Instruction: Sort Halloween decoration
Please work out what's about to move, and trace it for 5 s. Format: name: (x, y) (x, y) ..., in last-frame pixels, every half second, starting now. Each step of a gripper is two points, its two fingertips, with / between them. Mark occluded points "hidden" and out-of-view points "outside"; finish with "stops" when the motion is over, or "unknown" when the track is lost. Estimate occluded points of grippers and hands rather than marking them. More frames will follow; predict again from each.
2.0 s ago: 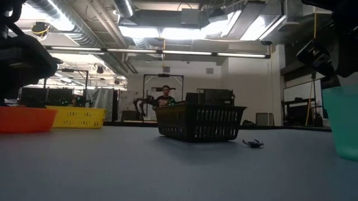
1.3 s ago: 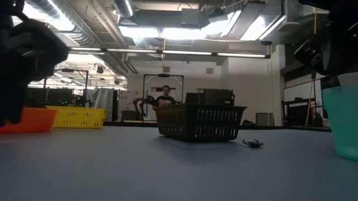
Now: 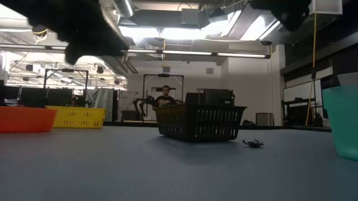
robot's left gripper: (124, 55)/(127, 49) (141, 47)/(143, 43) (141, 49)/(143, 45) (140, 51)/(142, 47) (139, 52)/(141, 48) (138, 55)/(140, 51) stops
robot's right gripper: outside outside (261, 43)/(257, 55) (235, 99)/(248, 107) (241, 105)/(259, 113) (236, 121)/(255, 127) (232, 120)/(251, 126) (235, 132)/(254, 137) (236, 138)/(255, 142) (231, 118)/(248, 125) (238, 114)/(256, 123)

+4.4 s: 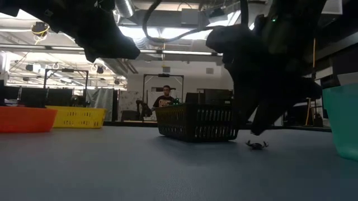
small black toy spider: (257, 145) (257, 145) (257, 145) (256, 145) (253, 145) (245, 142) (243, 141) (254, 141) (268, 142) (274, 142) (274, 142)
robot's right gripper: (232, 119)/(250, 126) (236, 112)/(253, 122) (241, 120)/(258, 128) (240, 133)/(257, 138) (237, 135)/(254, 139) (241, 135)/(246, 136) (243, 136)/(244, 136) (254, 140)/(255, 140) (280, 128)/(280, 128) (290, 110)/(290, 110) (269, 99)/(270, 99)

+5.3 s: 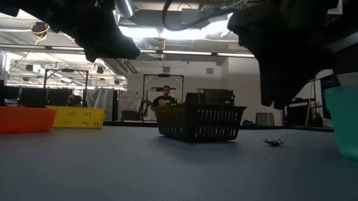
small black toy spider: (274, 142) (274, 142) (274, 142) (274, 142) (274, 142) (275, 143) (276, 143) (286, 134) (279, 107) (266, 97) (252, 92)
robot's right gripper: (263, 98)/(274, 101) (239, 91)/(261, 102) (257, 112)/(281, 117) (258, 123)/(282, 127) (260, 136)/(284, 138) (263, 141)/(277, 142) (264, 138)/(277, 139) (275, 132)/(288, 132) (268, 101)/(280, 103) (248, 88)/(259, 92) (243, 85)/(252, 89)

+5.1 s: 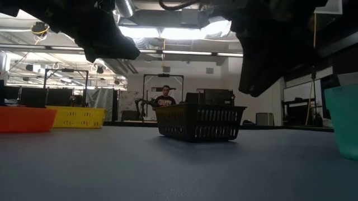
robot's right gripper: (241, 84)/(250, 88) (205, 64)/(213, 69) (186, 66)/(192, 70) (187, 71)/(192, 75) (188, 80)/(193, 82) (185, 96)/(190, 97) (185, 101)/(190, 102) (187, 103)/(191, 104) (185, 103)/(192, 104) (185, 102)/(195, 105) (212, 52)/(220, 56)

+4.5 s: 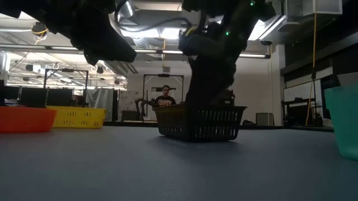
robot's left gripper: (134, 59)/(135, 55) (137, 56)/(137, 51) (149, 37)/(149, 32) (96, 51)/(86, 39) (22, 91)/outside (4, 121)/outside outside outside outside outside (14, 131)/outside
robot's right gripper: (186, 101)/(196, 104) (214, 49)/(221, 53) (242, 44)/(243, 45) (253, 66)/(253, 63) (252, 70)/(252, 67) stops

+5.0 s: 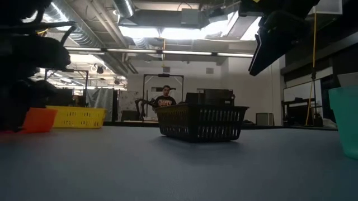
robot's left gripper: (14, 131)/outside (90, 98)/(86, 90) (157, 45)/(158, 38) (176, 75)/(178, 70) (187, 84)/(191, 78) (187, 67)/(192, 61) (151, 10)/(152, 5) (109, 11)/(109, 10) (92, 15)/(92, 15) (91, 31)/(91, 31) (93, 51)/(93, 51)
robot's right gripper: (250, 69)/(250, 66) (250, 69)/(250, 66) (248, 68)/(249, 66) (248, 68)/(249, 66) (248, 68)/(249, 66) (249, 68)/(248, 65) (247, 37)/(244, 36) (264, 3)/(264, 3) (279, 10)/(279, 10) (288, 22)/(288, 22) (287, 44)/(286, 44)

